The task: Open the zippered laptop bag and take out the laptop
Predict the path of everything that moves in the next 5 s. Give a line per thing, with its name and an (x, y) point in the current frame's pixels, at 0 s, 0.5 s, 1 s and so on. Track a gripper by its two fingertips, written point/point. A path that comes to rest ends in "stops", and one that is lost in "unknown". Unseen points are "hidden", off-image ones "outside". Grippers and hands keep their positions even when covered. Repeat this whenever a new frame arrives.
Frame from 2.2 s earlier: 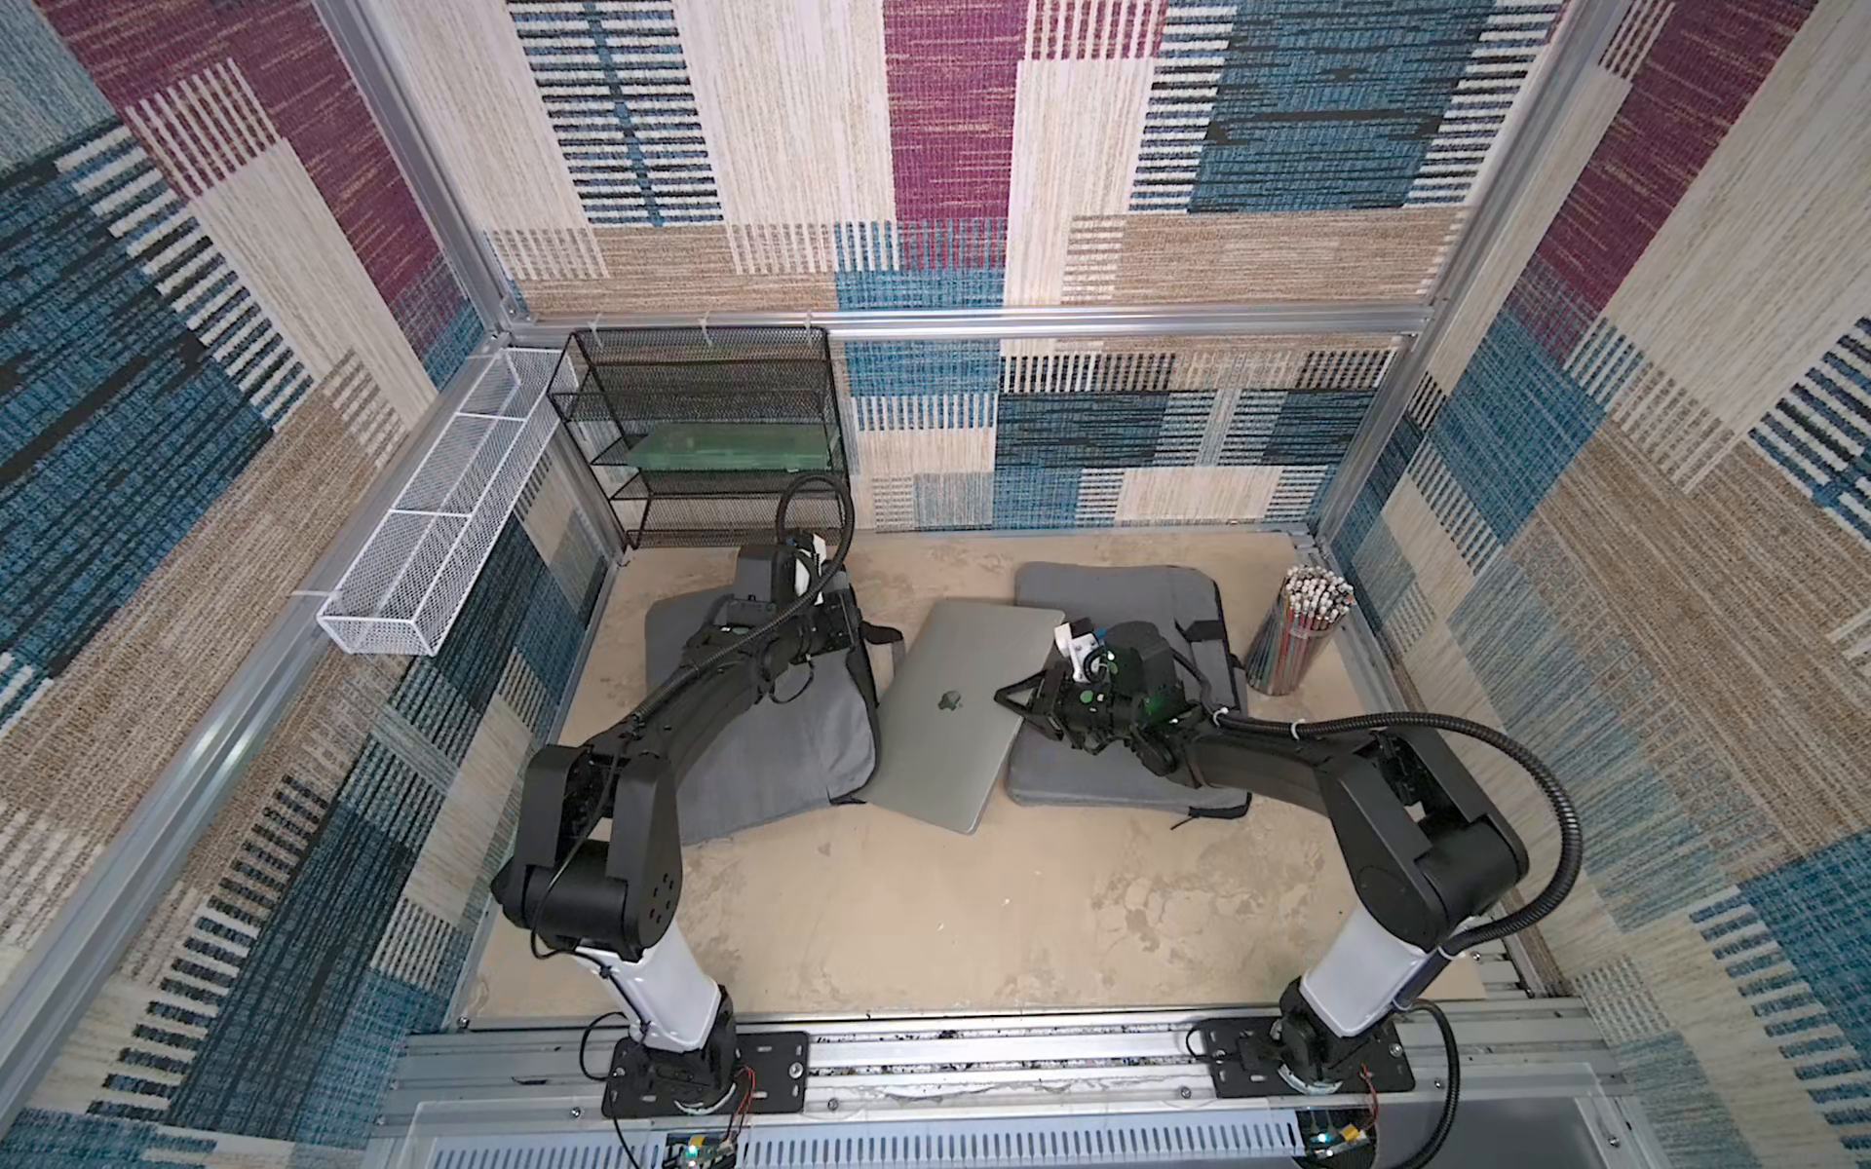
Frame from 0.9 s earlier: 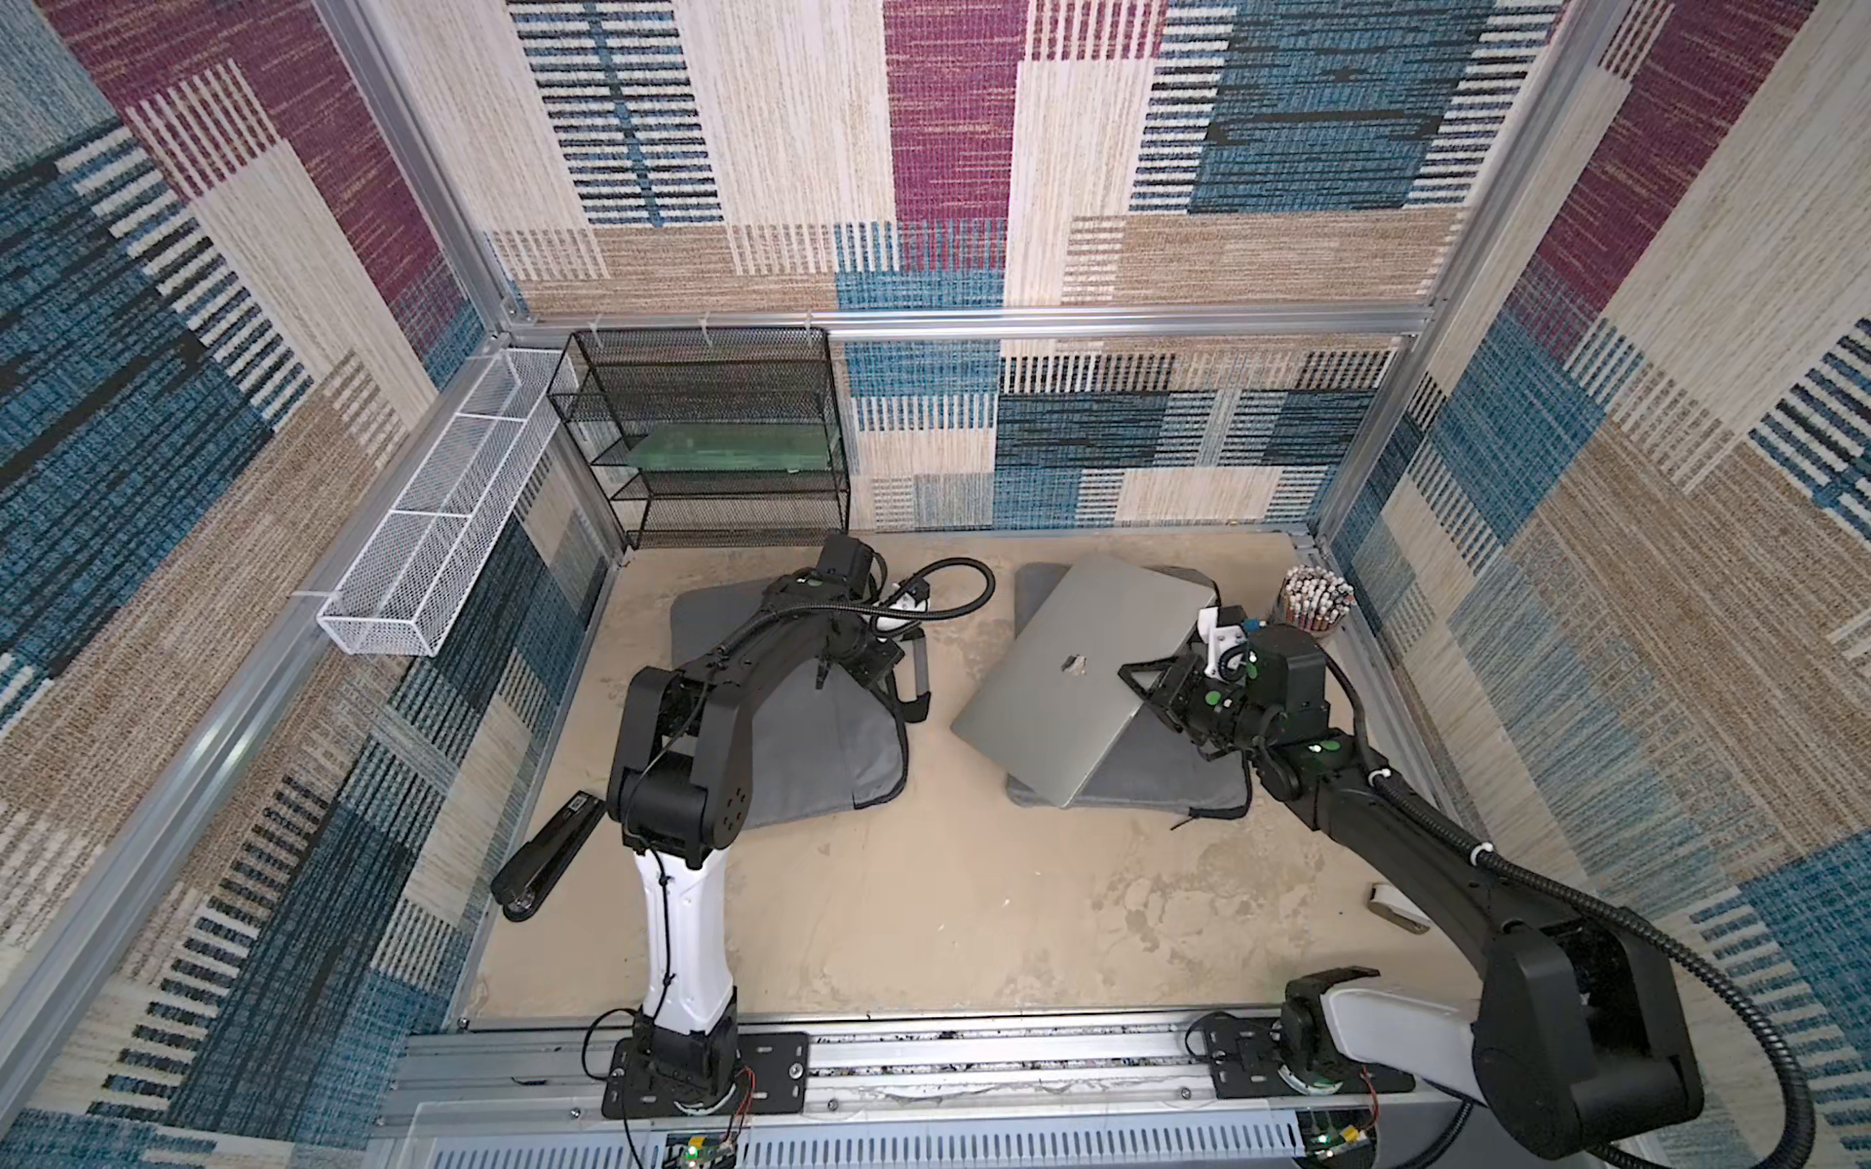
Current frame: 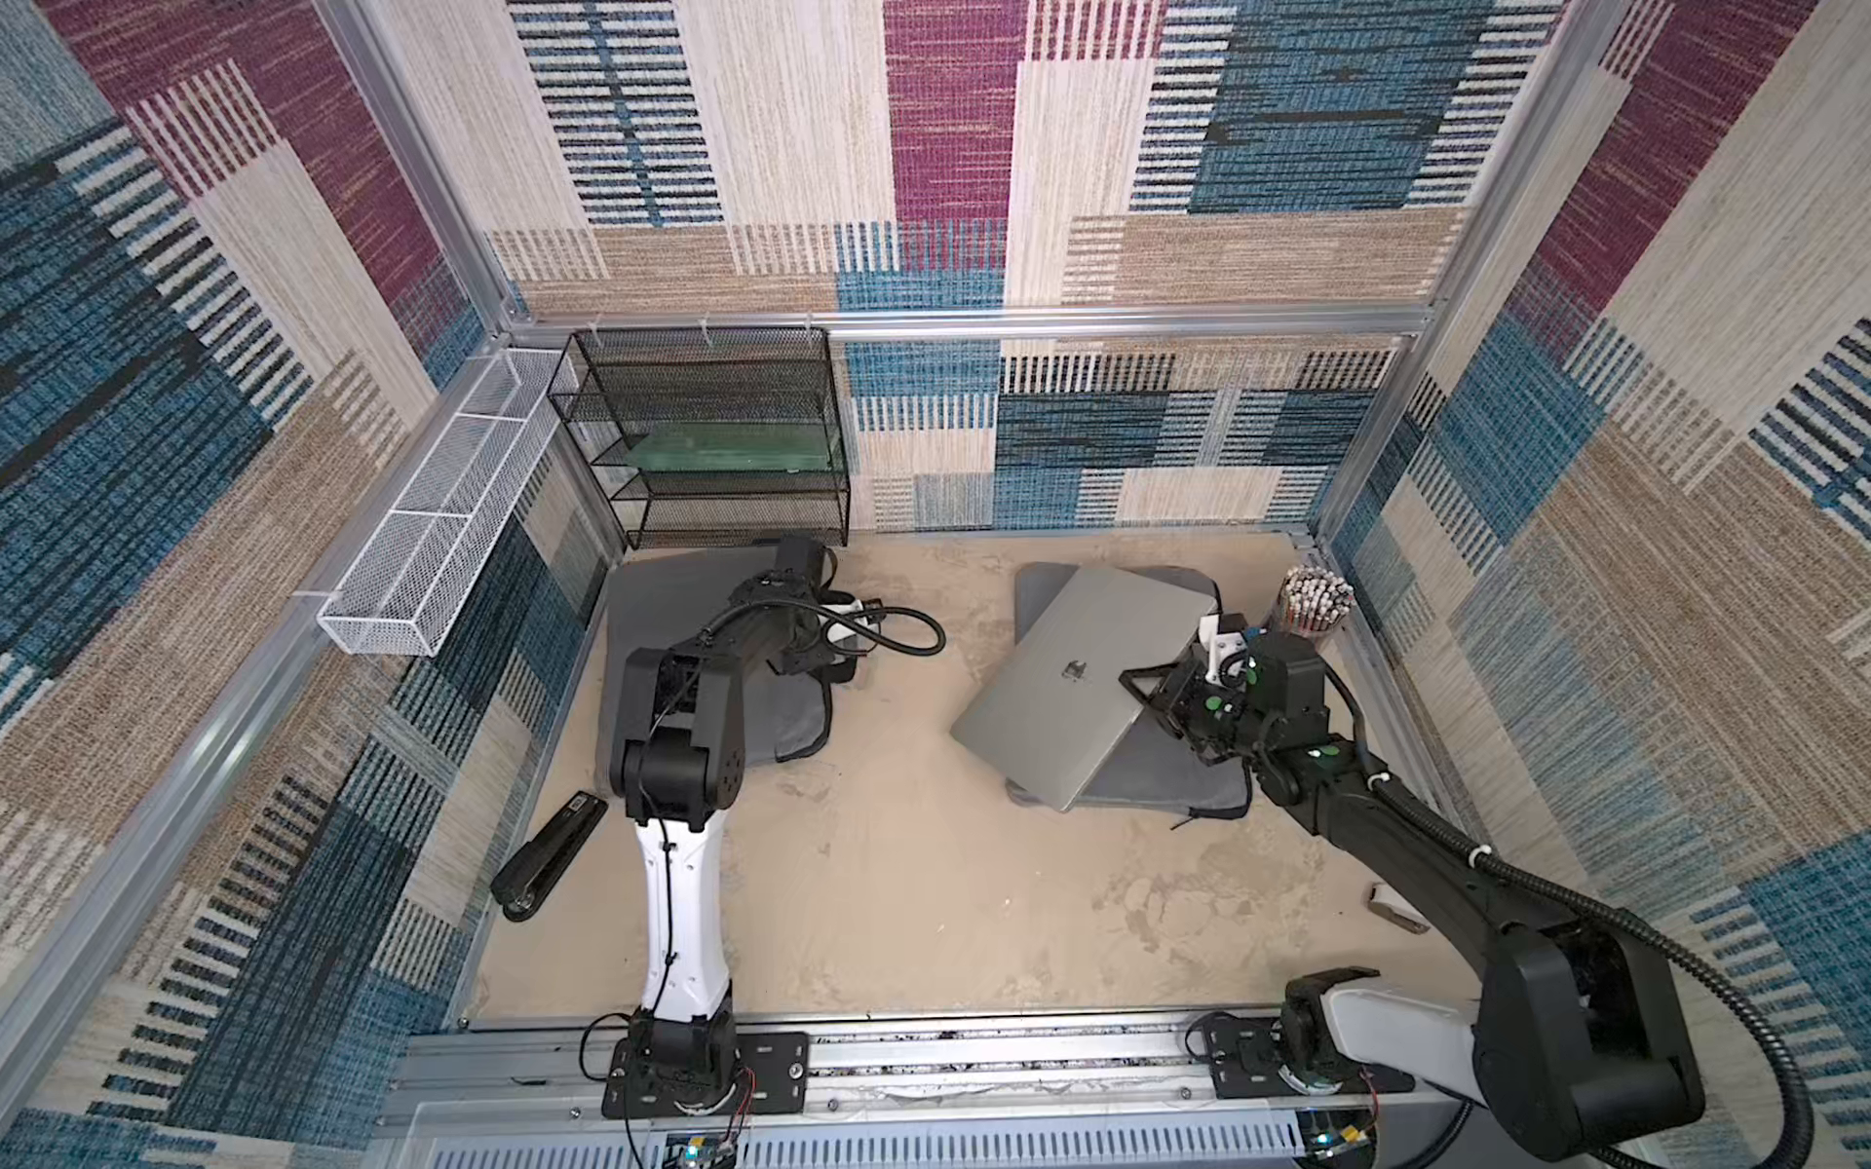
silver laptop: (1079, 678) (1053, 685) (1027, 693) (998, 705) (964, 728) (926, 757) (891, 780) (871, 796) stops
robot's left gripper: (810, 645)/(810, 647) (800, 628)/(803, 636) (800, 613)/(835, 634) (818, 756)/(847, 751) (826, 748)/(848, 741) (788, 755)/(809, 747) (783, 750)/(821, 733) (779, 744)/(833, 717) (780, 747)/(833, 717) (779, 738)/(820, 704) (825, 734)/(871, 700)
robot's right gripper: (1120, 675)/(1125, 682) (1104, 679)/(1109, 685) (1075, 688)/(1080, 694) (1042, 692)/(1047, 697) (1009, 709)/(1015, 714) (963, 740)/(969, 745) (929, 764)/(935, 769) (918, 774)/(930, 781) (909, 775)/(934, 785) (939, 773)/(982, 778) (1051, 736)/(1121, 745)

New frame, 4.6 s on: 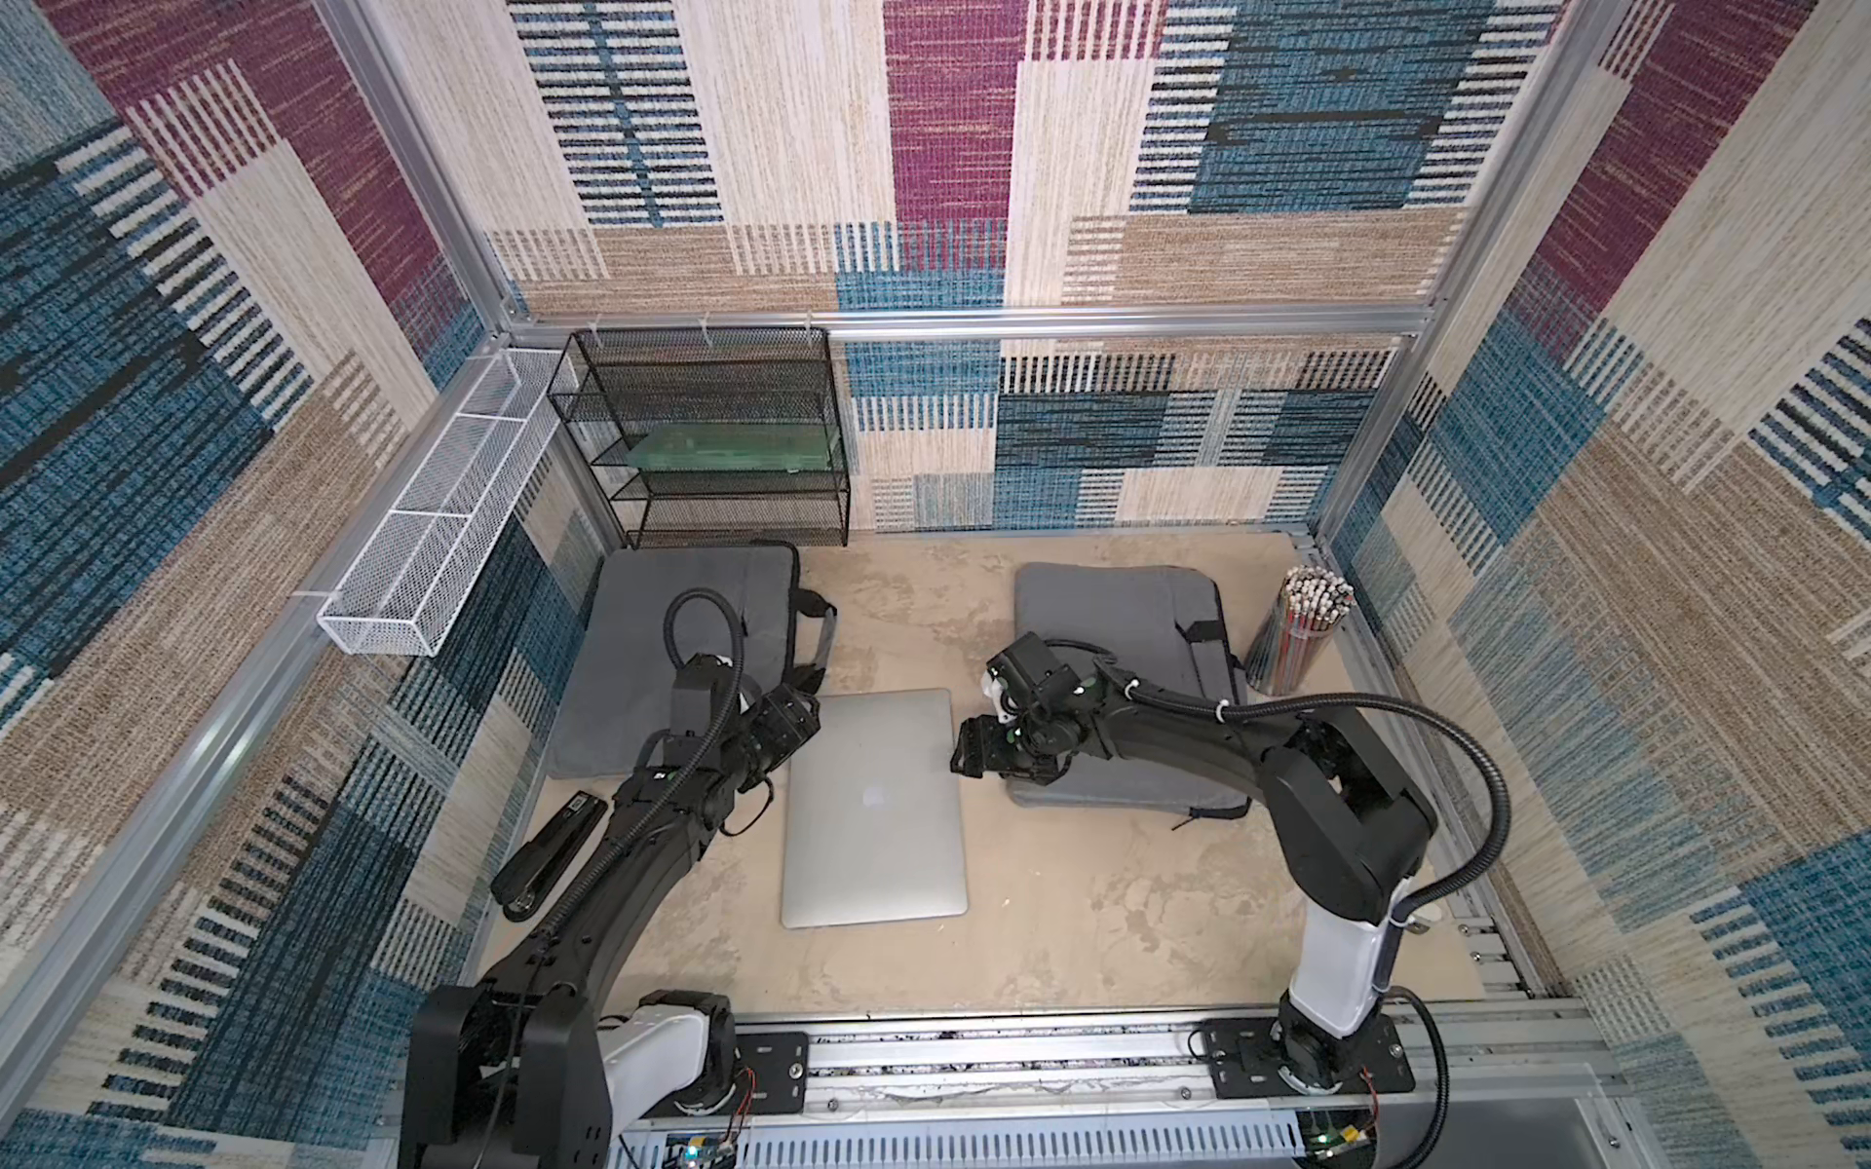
gray laptop bag: (1123, 684) (1123, 684) (1123, 684) (1123, 683) (1125, 680) (1126, 678) (1126, 678) (1115, 678) (1090, 670) (1071, 662) (1065, 660)
robot's left gripper: (778, 736)/(816, 702) (860, 739)/(911, 709) (999, 780)/(1048, 775) (1012, 779)/(1053, 782) (1010, 772)/(1012, 772) (984, 758)/(1040, 767) (1015, 778)/(1064, 786) (1028, 777)/(1032, 777) (989, 747)/(994, 747) (972, 739)/(976, 739) (971, 741)/(975, 741)
robot's right gripper: (952, 766)/(998, 770) (1085, 732)/(1157, 746) (1191, 729)/(1261, 764) (1211, 741)/(1279, 779) (1195, 744)/(1264, 783) (1193, 746)/(1259, 783) (1195, 743)/(1262, 783) (1191, 749)/(1251, 785) (1137, 761)/(1184, 777) (1122, 808)/(1157, 820) (1116, 798)/(1144, 805)

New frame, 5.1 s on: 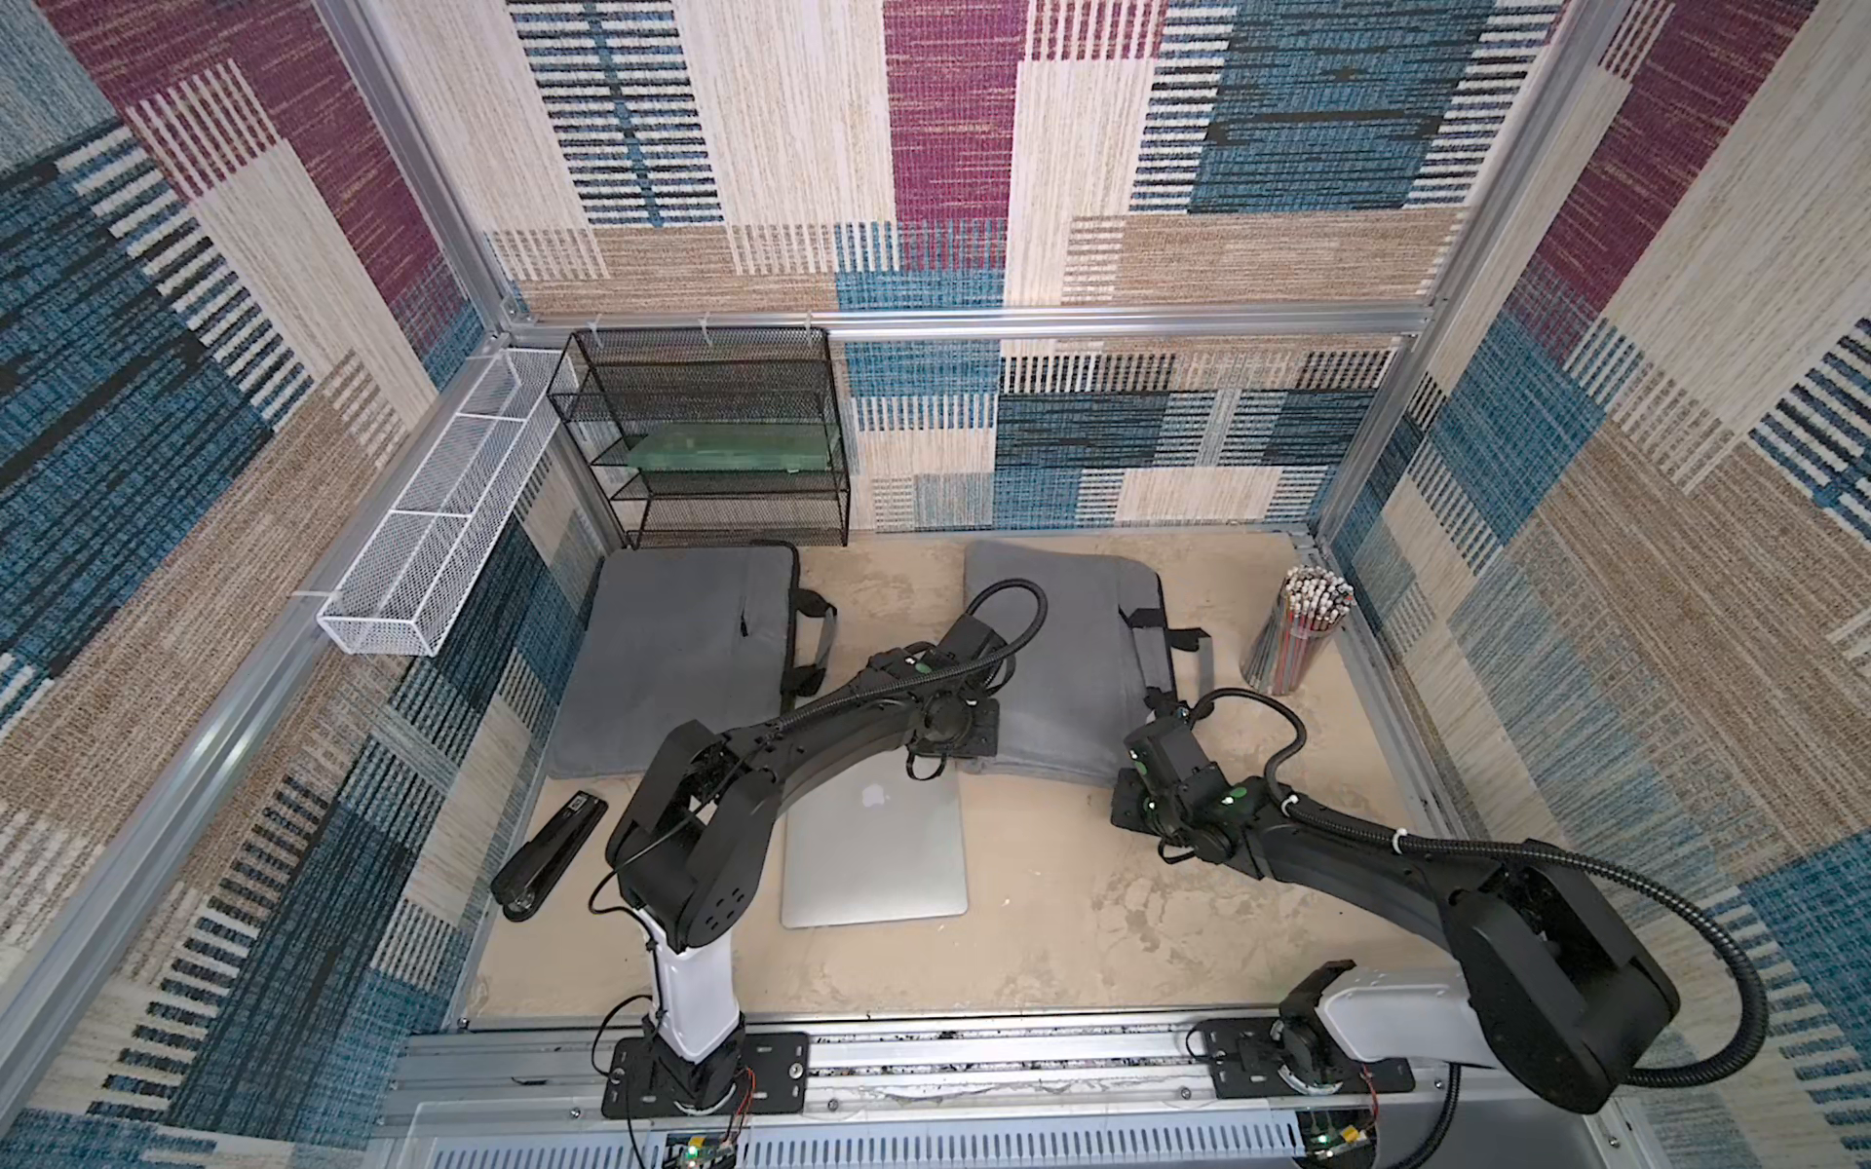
robot's left gripper: (971, 742)/(975, 742) (973, 745)/(977, 745) (969, 743)/(973, 743) (946, 738)/(950, 738) (935, 719)/(938, 719) (899, 679)/(948, 676) (916, 756)/(975, 733) (985, 774)/(1028, 753) (1011, 774)/(1025, 767) stops
robot's right gripper: (1115, 794)/(1139, 800) (1116, 793)/(1135, 797) (1133, 792)/(1137, 792) (1153, 792)/(1157, 793) (1141, 803)/(1144, 804) (1068, 827)/(1072, 827) (1051, 829)/(1055, 829) (1040, 823)/(1043, 823) (1040, 812)/(1044, 812) (1053, 806)/(1056, 806) (1065, 802)/(1068, 802)

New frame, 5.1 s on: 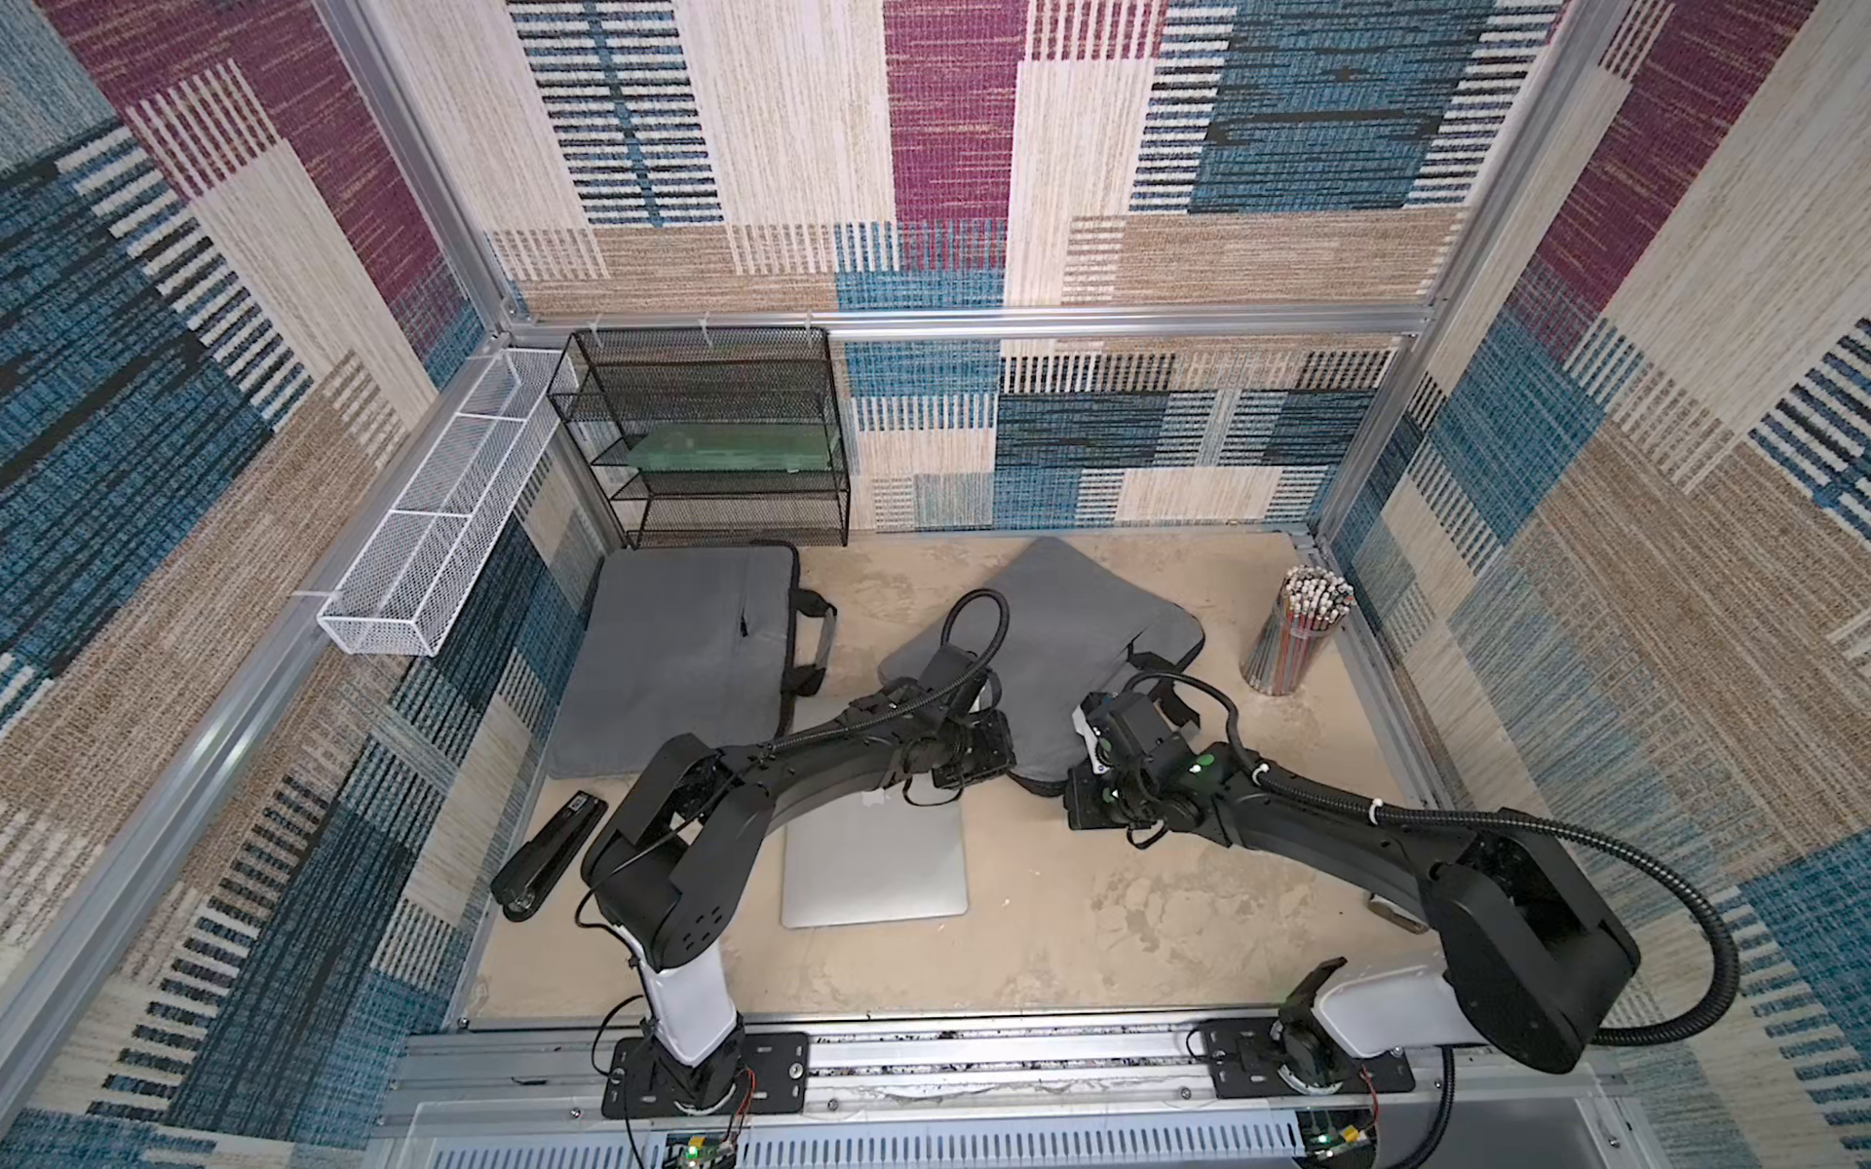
robot's left gripper: (1008, 761)/(1013, 759) (1005, 757)/(1009, 756) (997, 753)/(1001, 752) (991, 750)/(995, 748) (983, 747)/(988, 746) (969, 748)/(973, 747) (958, 749)/(962, 747) (948, 747)/(952, 745) (941, 743)/(945, 741) (931, 738)/(935, 736) (920, 729)/(924, 727)
robot's right gripper: (1067, 802)/(1070, 802) (1076, 796)/(1079, 796) (1077, 786)/(1081, 786) (1080, 780)/(1084, 780) (1084, 779)/(1088, 779) (1092, 776)/(1096, 776) (1102, 776)/(1105, 776) (1115, 779)/(1118, 779) (1126, 783)/(1130, 784) (1139, 784)/(1142, 784) (1150, 791)/(1154, 792)

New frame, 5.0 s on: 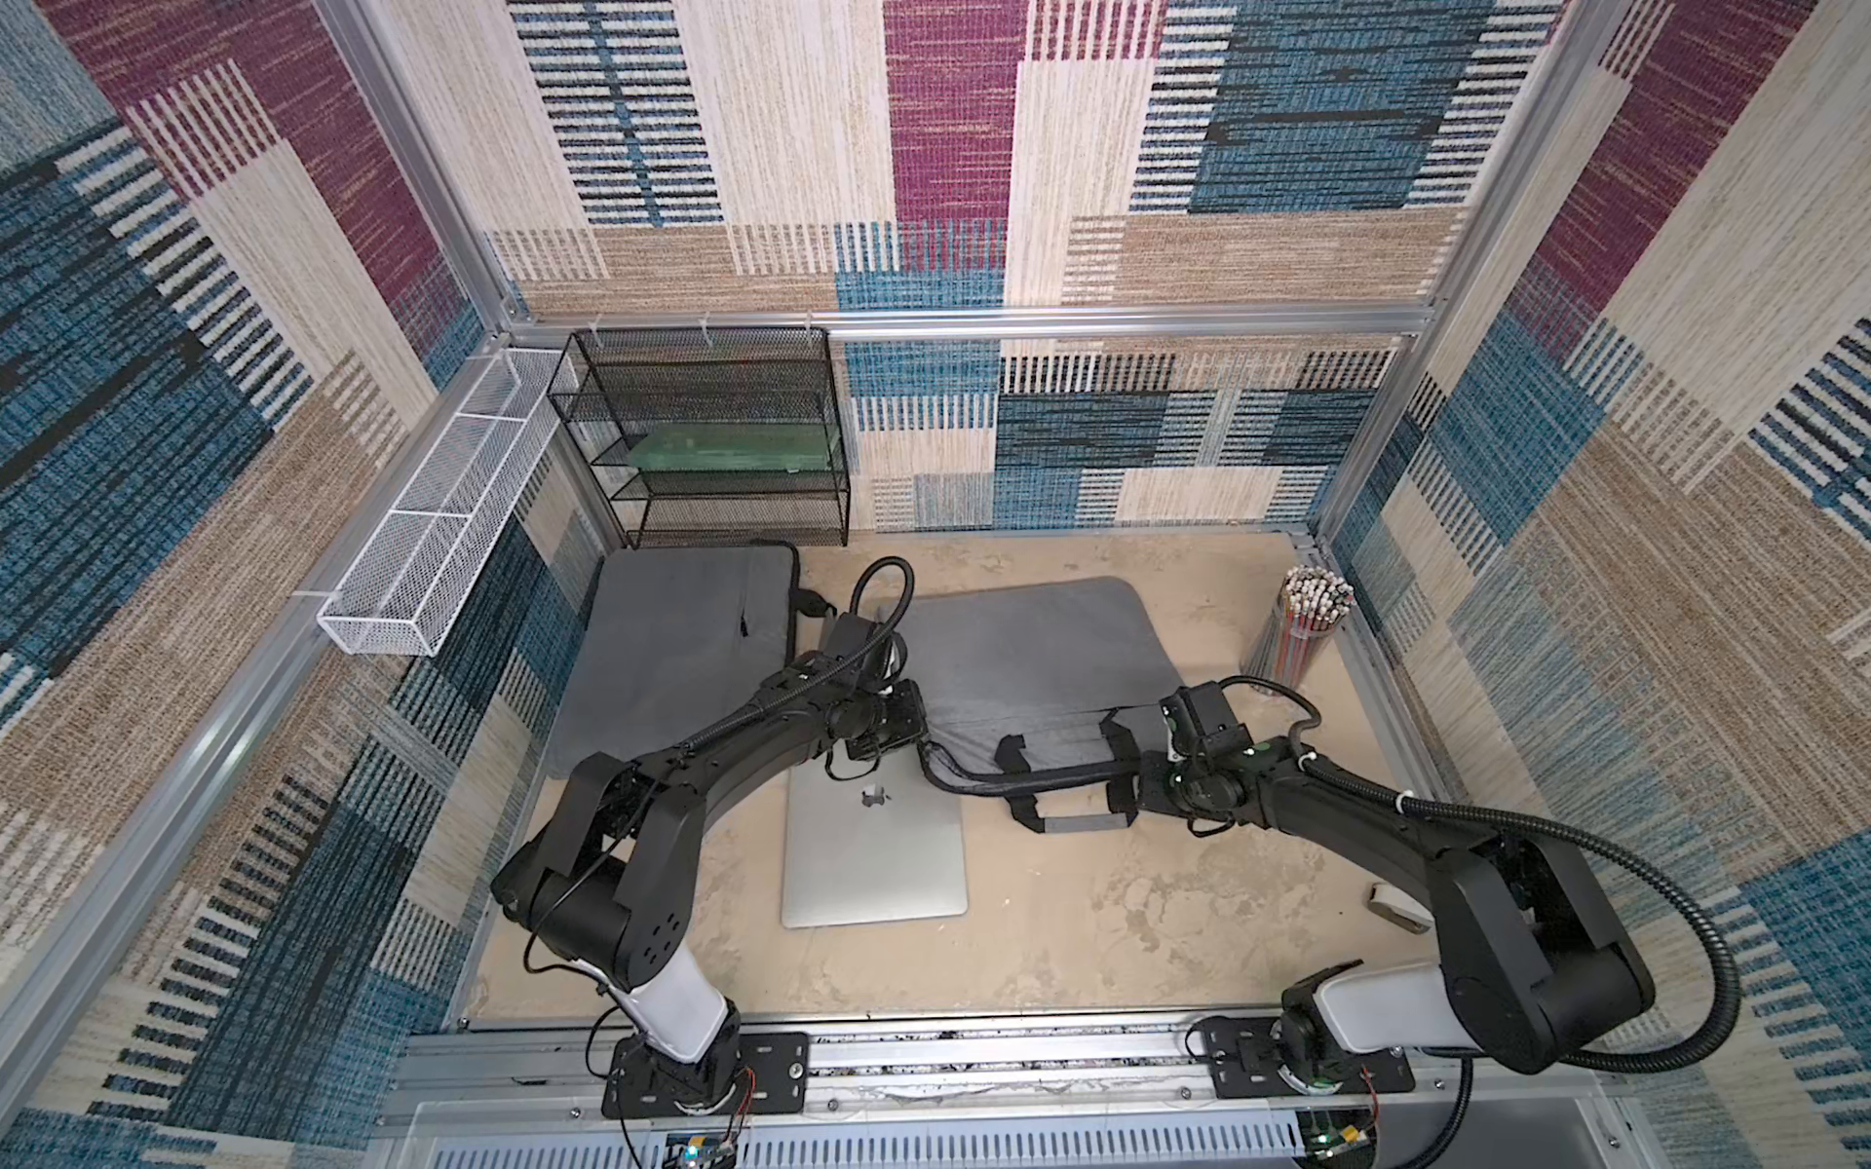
robot's left gripper: (920, 728)/(924, 727) (911, 715)/(915, 714) (906, 684)/(910, 683) (910, 648)/(940, 640) (938, 694)/(978, 678) (1015, 748)/(1047, 733) (1034, 767)/(1066, 754) (1051, 759)/(1052, 759) stops
robot's right gripper: (1151, 791)/(1155, 792) (1158, 793)/(1162, 794) (1164, 803)/(1168, 804) (1157, 811)/(1160, 812) (1137, 813)/(1140, 814) (1101, 816)/(1104, 817) (1096, 815)/(1099, 816) (1109, 809)/(1112, 810) (1145, 809)/(1148, 811) (1163, 799)/(1166, 801) (1172, 789)/(1175, 790)

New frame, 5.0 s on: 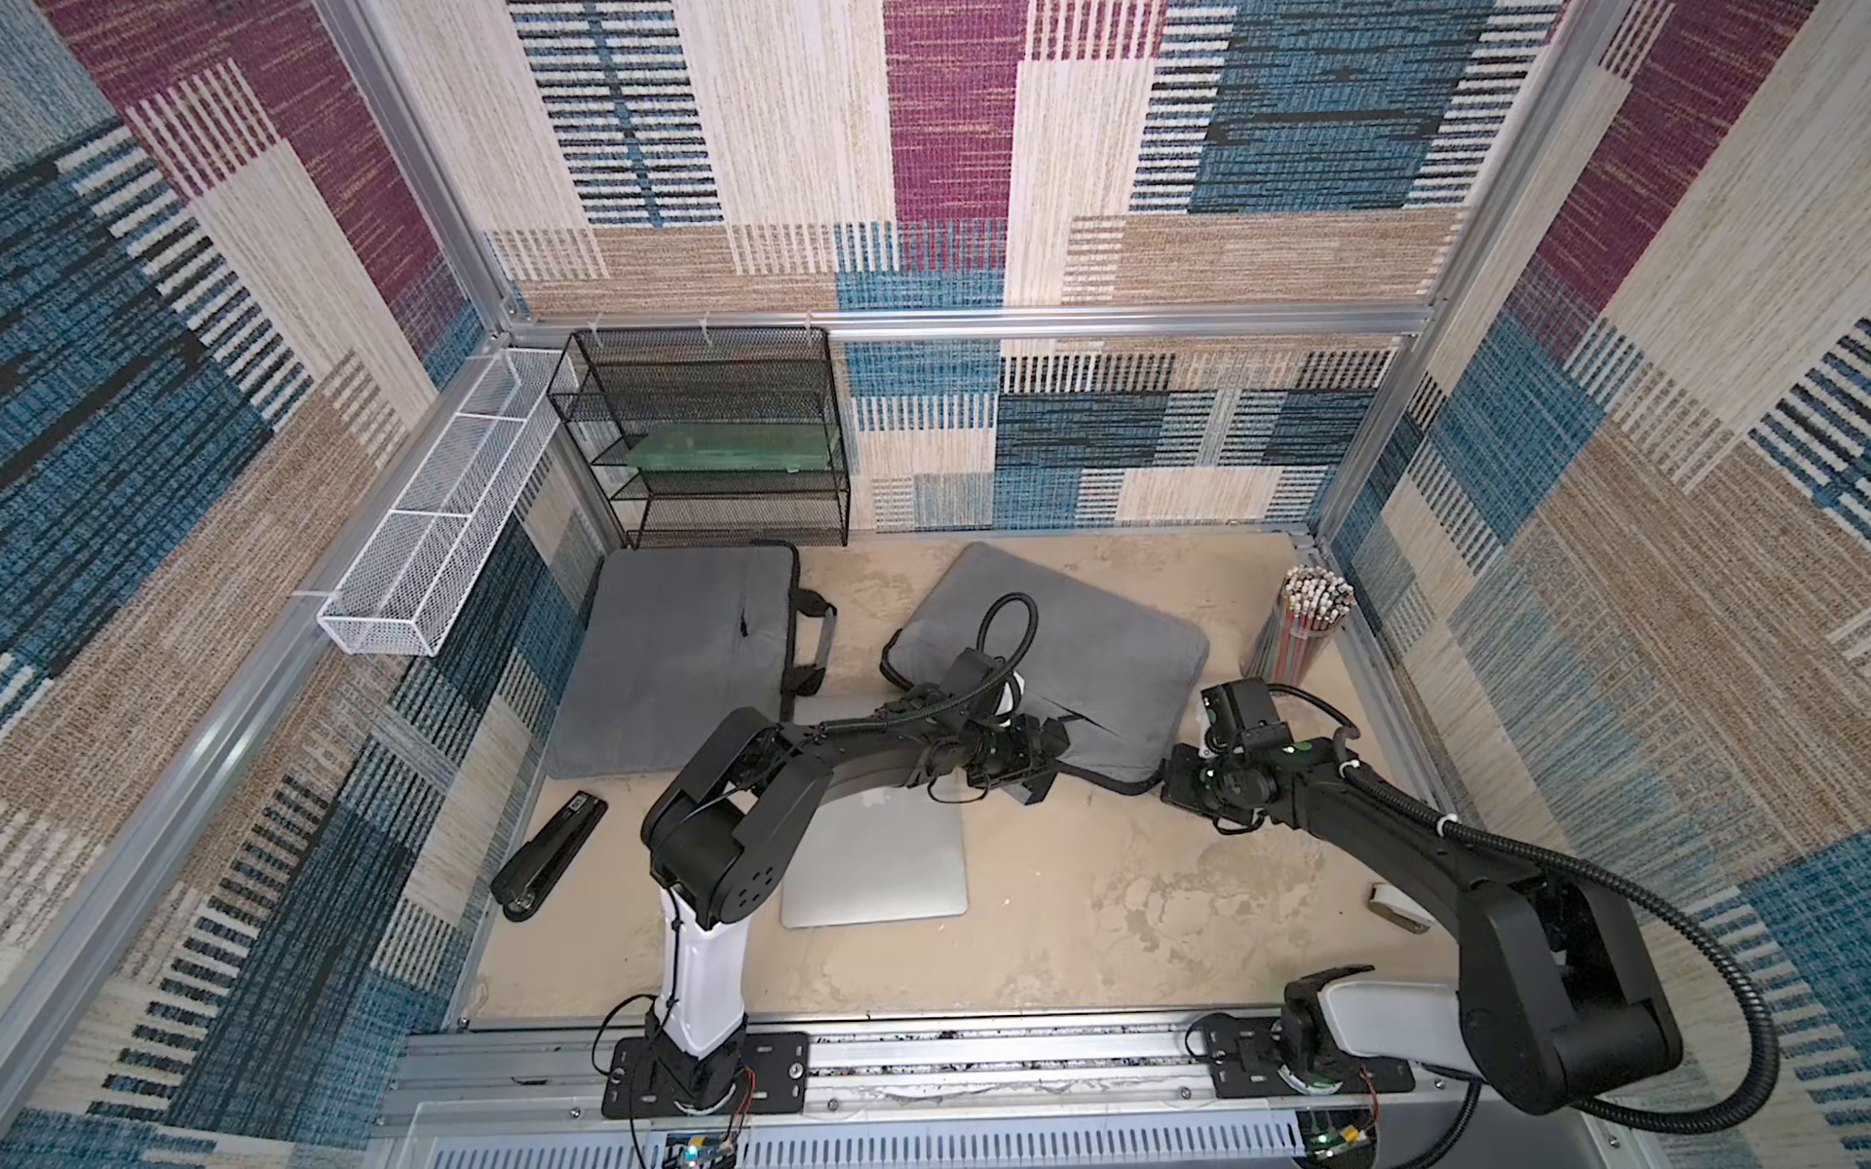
robot's left gripper: (1050, 766)/(1050, 766) (1041, 775)/(1042, 774) (1038, 776)/(1052, 771) (954, 745)/(1015, 722) (817, 766)/(872, 724) (825, 773)/(866, 722) (849, 760)/(890, 710) (886, 752)/(925, 710) (977, 705)/(1015, 666) (1009, 663)/(1024, 646) (1017, 656)/(1029, 641)
robot's right gripper: (1172, 789)/(1175, 790) (1192, 779)/(1196, 780) (1150, 776)/(1181, 784) (1077, 720)/(1116, 722) (1000, 737)/(1044, 722) (1018, 747)/(1062, 728) (1047, 737)/(1056, 732) (1059, 698)/(1063, 697) (1062, 686)/(1067, 686) (1040, 699)/(1078, 691) (1045, 705)/(1088, 695)

